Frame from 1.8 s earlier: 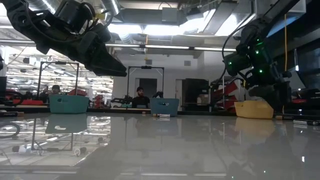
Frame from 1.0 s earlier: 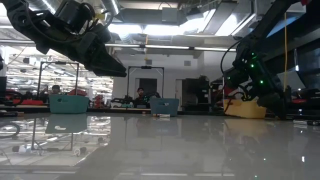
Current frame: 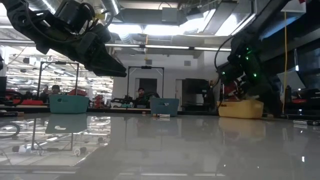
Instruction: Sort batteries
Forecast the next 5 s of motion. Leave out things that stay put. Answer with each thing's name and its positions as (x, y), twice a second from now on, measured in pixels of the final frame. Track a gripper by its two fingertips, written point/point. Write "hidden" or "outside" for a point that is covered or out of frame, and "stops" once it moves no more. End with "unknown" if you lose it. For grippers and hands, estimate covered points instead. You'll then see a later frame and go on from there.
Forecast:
yellow bin: (241, 109) (241, 109) (241, 109) (241, 109) (241, 109) (243, 109) (251, 109) stops
black and copper battery: (275, 116) (229, 89) (190, 93) (164, 97) hidden hidden hidden hidden hidden hidden hidden
robot's right gripper: (278, 116)/(278, 115) (230, 93)/(230, 93) (171, 88)/(172, 89) (163, 94)/(167, 95) (180, 84)/(188, 83) (211, 106)/(212, 106) (229, 112)/(230, 112) (199, 91)/(199, 91) (164, 97)/(164, 97) (163, 106)/(163, 106) (163, 111)/(163, 111)

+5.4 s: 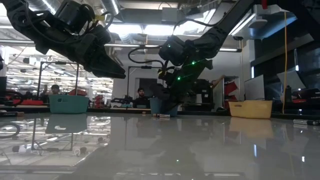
silver battery: (163, 116) (186, 119) (240, 124) (253, 126) hidden hidden (235, 124) (239, 124) (234, 124) (230, 123) (221, 97)
black and copper battery: (161, 116) (165, 118) (173, 121) (188, 127) (214, 136) (210, 132) (205, 128) (198, 123) (195, 122) (193, 120) (192, 120)
black and copper battery: hidden (163, 116) (165, 116) (167, 117) (170, 117) (171, 117) (173, 118) (175, 118) (177, 118) (178, 119) (179, 119)
robot's left gripper: (125, 77)/(124, 74) (125, 78)/(124, 74) (126, 76)/(124, 74) (126, 75)/(125, 71) (127, 74)/(125, 70) (127, 74)/(126, 70) (127, 75)/(125, 71) (126, 75)/(125, 72) (126, 76)/(124, 74) (126, 76)/(124, 73) (130, 71)/(129, 68)
robot's right gripper: (163, 113)/(163, 113) (157, 103)/(157, 103) (272, 108)/(272, 108) (288, 130)/(288, 130) (234, 127)/(234, 127) (220, 139)/(220, 139) (203, 58)/(203, 58) (193, 92)/(194, 94) (231, 104)/(227, 103) (244, 132)/(242, 131) (216, 100)/(216, 100)

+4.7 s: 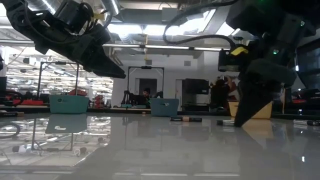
silver battery: (229, 123) (217, 80) (243, 92) hidden hidden hidden hidden hidden hidden hidden hidden
black and copper battery: (192, 120) (192, 120) (192, 120) (192, 120) (192, 120) (192, 120) (192, 120) (191, 120) (182, 102) (168, 71) (166, 68)
black and copper battery: (179, 119) (179, 119) (179, 119) (179, 119) (179, 119) (179, 119) (176, 119) (173, 118) (167, 117) (159, 116) (153, 116)
robot's left gripper: (125, 78)/(123, 75) (134, 62)/(133, 59) (127, 78)/(127, 76) (125, 82)/(124, 81) (127, 75)/(125, 72) (126, 72)/(124, 68) (126, 72)/(124, 68) (126, 73)/(125, 69) (117, 75)/(119, 74) (112, 79)/(115, 80) (118, 66)/(119, 65)
robot's right gripper: (235, 129)/(235, 129) (220, 81)/(220, 81) (242, 93)/(242, 92) (245, 104)/(250, 103) (216, 90)/(221, 90) (193, 79)/(195, 82) (193, 107)/(195, 108) (195, 127)/(196, 126) (188, 105)/(188, 105) (163, 66)/(163, 66) (167, 68)/(167, 68)

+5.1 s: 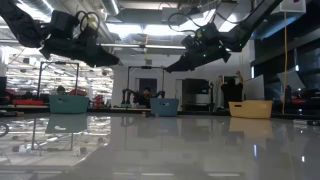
black and copper battery: (166, 69) (154, 65) (143, 50) (143, 50) (143, 50) (143, 50) (143, 50) (136, 57) (107, 75) (79, 89) hidden
robot's left gripper: (118, 62)/(119, 60) (124, 55)/(125, 49) (136, 57)/(138, 52) (143, 53)/(144, 49) (145, 51)/(146, 47) (145, 50)/(146, 49) (146, 51)/(146, 51) (141, 54)/(142, 53) (104, 78)/(105, 78) (77, 88)/(78, 88) (73, 87)/(80, 88)
robot's right gripper: (166, 69)/(166, 69) (152, 64)/(152, 65) (146, 50)/(145, 51) (146, 51)/(145, 51) (145, 51)/(145, 51) (145, 51)/(145, 52) (145, 52)/(145, 52) (146, 57)/(146, 59) (151, 61)/(152, 63) stops

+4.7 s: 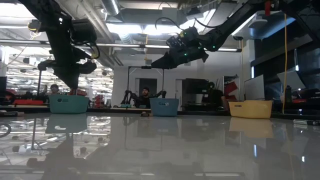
black and copper battery: (147, 115) (147, 115) (147, 115) (147, 115) (147, 115) (147, 115) (135, 108) (106, 91) (88, 80) hidden hidden
robot's left gripper: (74, 88)/(77, 88) (92, 76)/(99, 76) (137, 78)/(141, 77) (144, 96)/(148, 96) (145, 110)/(148, 110) (142, 118)/(144, 118) (141, 116)/(142, 116) (112, 81)/(113, 81) (76, 86)/(77, 86) (76, 87)/(81, 88) (123, 70)/(128, 69)
robot's right gripper: (152, 63)/(152, 65) (153, 64)/(152, 67) (158, 67)/(158, 70) (169, 74)/(168, 77) stops

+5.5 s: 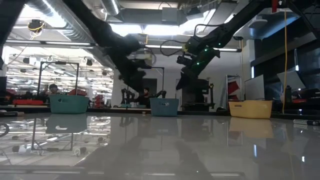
black and copper battery: (147, 113) (147, 113) (147, 113) (147, 113) (146, 113) (138, 112) stops
robot's left gripper: (141, 92)/(144, 93) (149, 100)/(151, 101) (145, 110)/(145, 110) (147, 108)/(147, 108) (146, 115)/(146, 115) (139, 103)/(139, 103) (138, 110)/(138, 110) (138, 112)/(138, 112) (140, 107)/(140, 107) (143, 110)/(143, 110) (131, 107)/(131, 107)

